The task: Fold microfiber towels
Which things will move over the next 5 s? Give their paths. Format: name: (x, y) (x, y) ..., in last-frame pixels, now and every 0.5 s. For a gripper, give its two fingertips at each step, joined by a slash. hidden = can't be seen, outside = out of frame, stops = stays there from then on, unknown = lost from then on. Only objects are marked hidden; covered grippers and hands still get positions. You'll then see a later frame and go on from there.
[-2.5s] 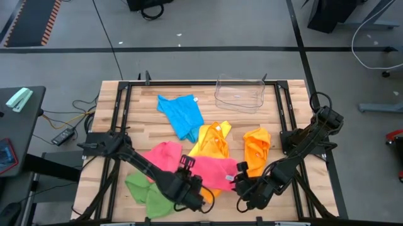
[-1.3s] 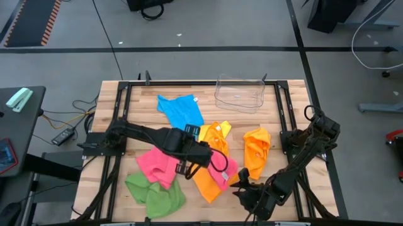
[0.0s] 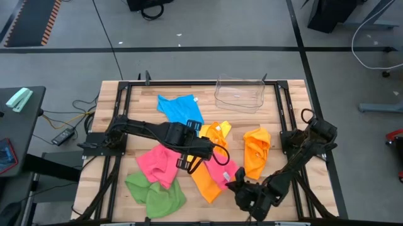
robot's left gripper: (195, 146)/(195, 146) (194, 150)/(194, 150) (194, 150)/(194, 151) (187, 148)/(187, 148) (186, 148)/(186, 148) (186, 146)/(186, 146) (186, 146)/(186, 146) (186, 146)/(186, 146) (186, 146)/(186, 146) (186, 150)/(186, 151) (186, 161)/(185, 161)
robot's right gripper: (226, 185)/(226, 185) (232, 187)/(232, 186) (224, 183)/(224, 180) (223, 191)/(221, 186) (224, 199)/(222, 193) (217, 187)/(216, 181) (217, 182)/(216, 176) (217, 180)/(216, 178) (220, 187)/(220, 187) (225, 194)/(225, 194) (229, 200)/(227, 196)

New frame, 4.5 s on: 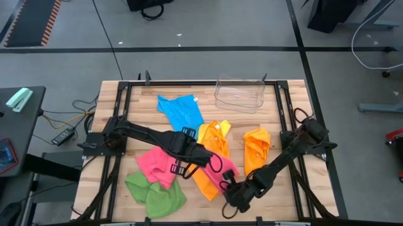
pink towel with white tag: (220, 173) (217, 170) (214, 168) stops
robot's left gripper: (186, 150)/(186, 151) (186, 161)/(185, 161) stops
robot's right gripper: (225, 194)/(225, 194) (229, 200)/(227, 196) (224, 190)/(222, 184) (225, 189)/(224, 188) (225, 195)/(225, 194) (223, 189)/(222, 187) (224, 189)/(223, 187) (224, 193)/(223, 190) (227, 199)/(224, 194) stops

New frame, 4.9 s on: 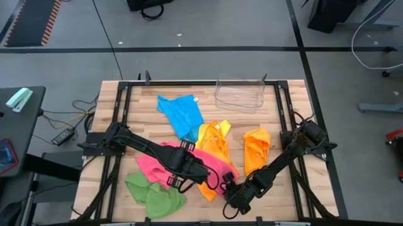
pink towel with white tag: (213, 170) (213, 170) (213, 170) (213, 170) (213, 170) (213, 170) (213, 170) (214, 175) (218, 186) (219, 195) (217, 180)
robot's left gripper: (185, 163)/(184, 163) (185, 163)/(184, 164) (185, 163)/(184, 163) (184, 163)/(184, 163) (185, 163)/(184, 163) (185, 162)/(184, 164) (185, 164)/(184, 165) (184, 166)/(184, 166) (184, 175)/(183, 176) (179, 190)/(179, 191) (181, 173)/(181, 174)
robot's right gripper: (226, 199)/(224, 194) (225, 197)/(222, 191) (227, 201)/(223, 193) (226, 200)/(223, 193) (226, 198)/(224, 193) (225, 194)/(225, 193) (228, 192)/(228, 192) (236, 187)/(236, 187) (249, 190)/(249, 189) (244, 197)/(244, 196) (232, 173)/(232, 172)

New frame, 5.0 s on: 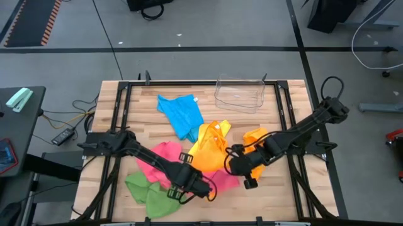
pink towel with white tag: (217, 180) (212, 176) (210, 176) (209, 176) (208, 176) (208, 175) (209, 171) (212, 168) (217, 169) stops
robot's left gripper: (181, 173)/(181, 174) (179, 157)/(179, 162) (179, 169)/(178, 174) (191, 180)/(189, 185) (192, 180)/(190, 184) (188, 179)/(187, 184) (190, 181)/(189, 185) (190, 179)/(189, 184) (187, 167)/(186, 172) (184, 168)/(183, 175) (186, 168)/(186, 176)
robot's right gripper: (232, 173)/(232, 172) (231, 164)/(231, 164) (231, 162)/(230, 162) (238, 160)/(237, 153) (231, 180)/(229, 173) (236, 191)/(234, 184) (232, 169)/(231, 162) (237, 157)/(237, 150) (244, 173)/(243, 166) (244, 157)/(245, 151) (242, 163)/(242, 156)

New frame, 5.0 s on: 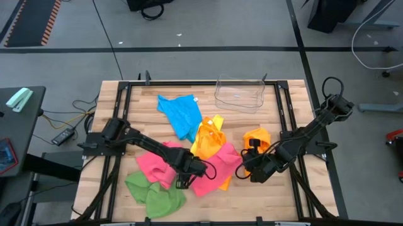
robot's left gripper: (186, 168)/(186, 176) (188, 173)/(187, 178) (182, 178)/(182, 179) (180, 181)/(180, 181) (180, 180)/(180, 181) (180, 180)/(180, 181) (187, 181)/(187, 182) (197, 177)/(197, 178) (202, 166)/(202, 167) (202, 164)/(203, 165) (204, 160)/(205, 165)
robot's right gripper: (242, 163)/(242, 156) (241, 164)/(241, 157) (237, 167)/(236, 160) (227, 184)/(225, 177) (218, 159)/(218, 152) (226, 146)/(226, 140) (223, 176)/(221, 169) (227, 189)/(225, 182) stops

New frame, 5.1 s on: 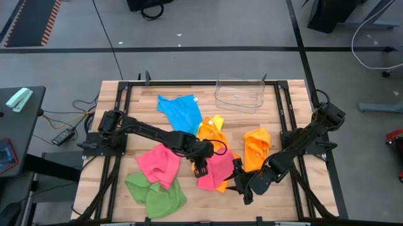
robot's left gripper: (204, 160)/(206, 166) (205, 161)/(206, 165) (205, 161)/(206, 166) (205, 161)/(206, 166) (205, 161)/(206, 166) (205, 162)/(206, 166) (205, 162)/(206, 167) (205, 162)/(206, 167) (206, 161)/(206, 168) (210, 157)/(209, 167) (199, 167)/(198, 176)
robot's right gripper: (226, 188)/(224, 181) (220, 192)/(218, 185) (208, 196)/(207, 189) (200, 191)/(198, 184) (200, 187)/(200, 183) (203, 191)/(203, 189) (213, 184)/(213, 182) (219, 180)/(219, 178) stops

